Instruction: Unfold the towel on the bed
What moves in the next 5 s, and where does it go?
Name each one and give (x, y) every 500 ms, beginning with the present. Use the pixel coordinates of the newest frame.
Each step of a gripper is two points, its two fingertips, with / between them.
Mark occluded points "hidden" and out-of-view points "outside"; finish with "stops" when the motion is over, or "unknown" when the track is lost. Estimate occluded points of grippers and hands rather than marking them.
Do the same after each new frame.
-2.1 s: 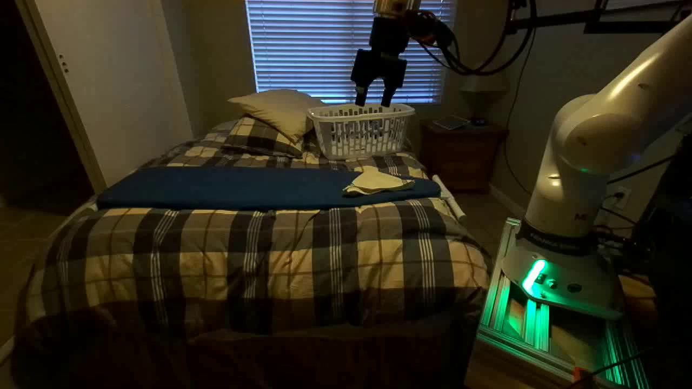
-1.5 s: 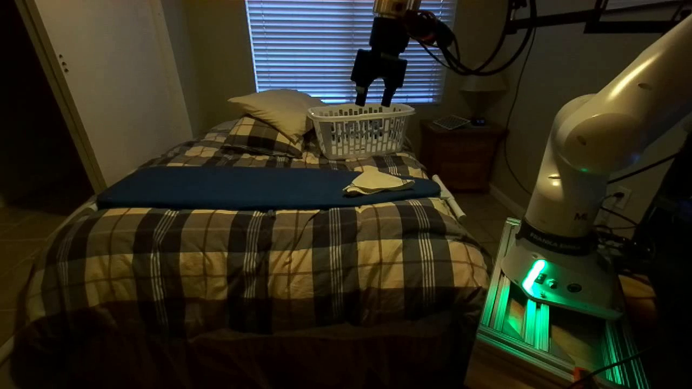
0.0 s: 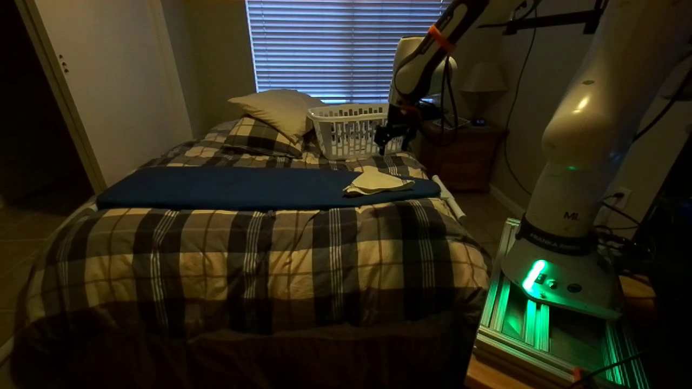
gripper: (403, 149)/(382, 154) (403, 150)/(383, 155) (411, 161)/(395, 168) (406, 166)/(393, 173) (403, 168)/(390, 176) (403, 168)/(389, 177) (384, 175)/(369, 183) (365, 179)/(351, 187) (358, 183)/(349, 188) (355, 183)/(353, 184) (357, 181)/(356, 182)

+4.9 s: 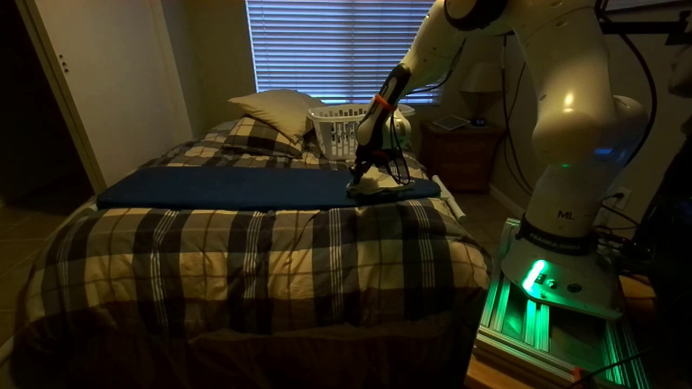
cream striped towel: (377, 182) (376, 182) (376, 182) (376, 182) (376, 182) (376, 182) (377, 182) (377, 181) (377, 179) (369, 175) (347, 154)
gripper: (356, 182)/(356, 182) (356, 173)/(355, 174) (359, 173)/(353, 176) (358, 178)/(346, 184) (356, 181)/(345, 189) (354, 185)/(349, 189) (355, 186)/(354, 187) (357, 178)/(357, 179) (357, 166)/(356, 166) (351, 152)/(350, 152) (350, 121)/(350, 121)

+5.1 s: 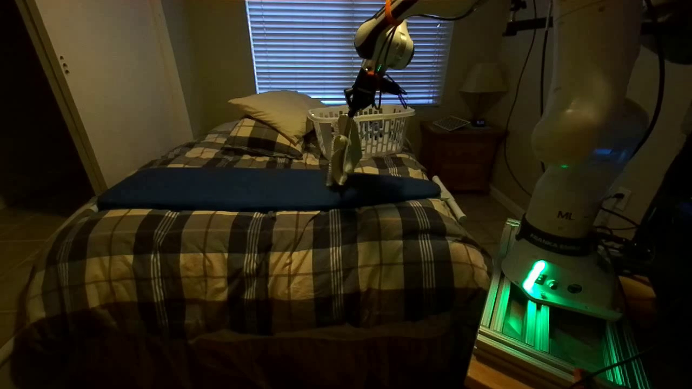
cream striped towel: (344, 151) (349, 141) (341, 136) (340, 137) (365, 149) (380, 160) (383, 169) stops
gripper: (351, 116)/(350, 116) (355, 93)/(354, 93) (342, 89)/(341, 89) (340, 85)/(339, 85) (380, 108)/(379, 108) (399, 131)/(398, 131) (409, 130)/(400, 132) (412, 142)/(393, 146) (409, 160)/(391, 167) (405, 175)/(394, 181) (406, 181)/(396, 187)

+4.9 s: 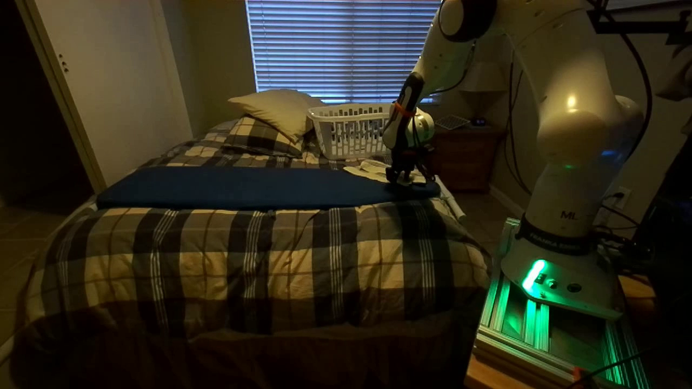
gripper: (406, 180)/(395, 187) (400, 184)/(396, 186) (398, 181)/(397, 182) (379, 166)/(378, 166) (371, 151)/(369, 151) (383, 166)/(374, 168) (387, 173)/(374, 181) (385, 180)/(378, 186) (382, 182)/(381, 183) (376, 183)/(375, 184) (365, 182)/(364, 182)

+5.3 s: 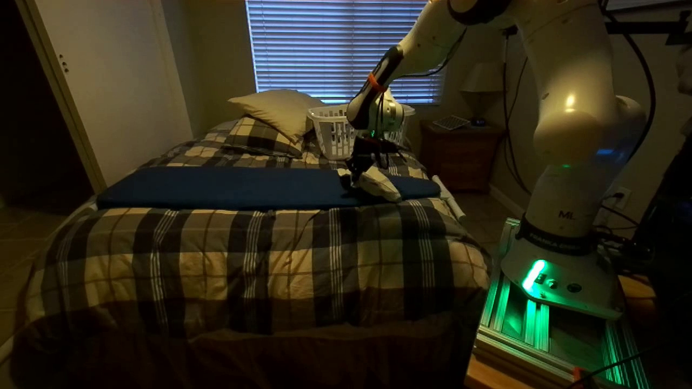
gripper: (356, 181)/(355, 181) (350, 181)/(344, 181) (356, 163)/(342, 164) (362, 164)/(347, 170) (362, 169)/(348, 178) (360, 175)/(354, 180) (362, 173)/(361, 174) (380, 164)/(379, 165) (401, 165)/(400, 166) (408, 157)/(401, 164) (412, 162)/(398, 175)

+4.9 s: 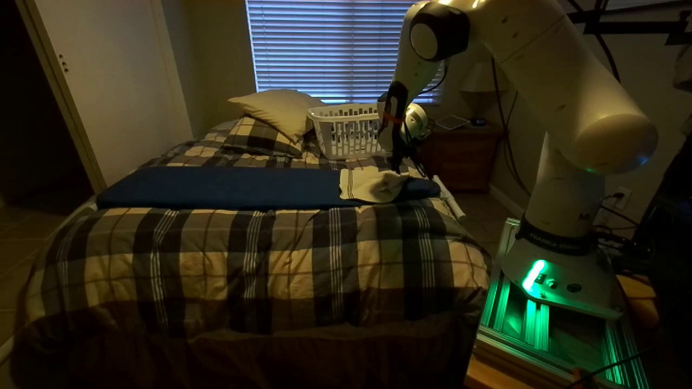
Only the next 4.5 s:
gripper: (411, 159)/(399, 171) (406, 168)/(391, 179) (404, 177)/(388, 186) (400, 186)/(391, 191) (397, 191)/(397, 191) (404, 190)/(403, 191) (410, 192)/(409, 193) (411, 197)/(410, 198) (414, 197)/(413, 197) (419, 192)/(410, 195)

